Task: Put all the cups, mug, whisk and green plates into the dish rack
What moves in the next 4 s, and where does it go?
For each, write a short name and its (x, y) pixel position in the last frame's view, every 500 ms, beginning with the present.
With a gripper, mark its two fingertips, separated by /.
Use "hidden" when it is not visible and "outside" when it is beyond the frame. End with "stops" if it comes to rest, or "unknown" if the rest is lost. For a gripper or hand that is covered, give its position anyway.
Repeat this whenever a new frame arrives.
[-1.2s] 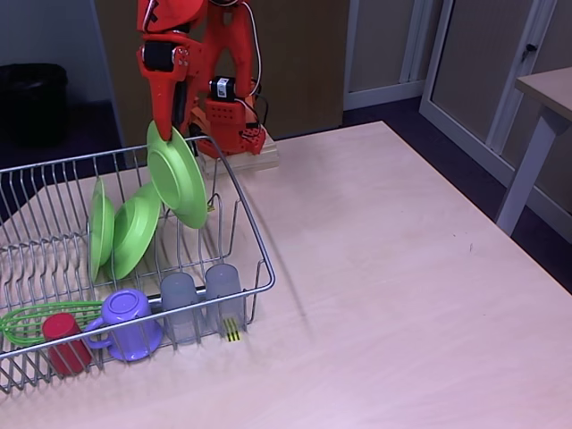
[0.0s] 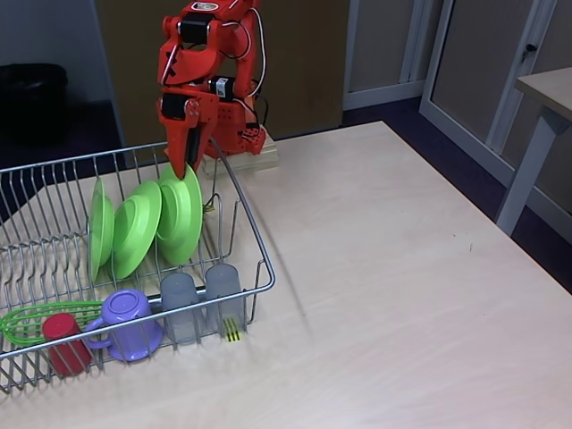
gripper: (186, 178)/(186, 178) (193, 182)/(180, 183) (247, 164)/(244, 163) (302, 179)/(302, 179) (303, 188)/(303, 188) (292, 184)/(292, 184) (297, 180)/(297, 180) stops

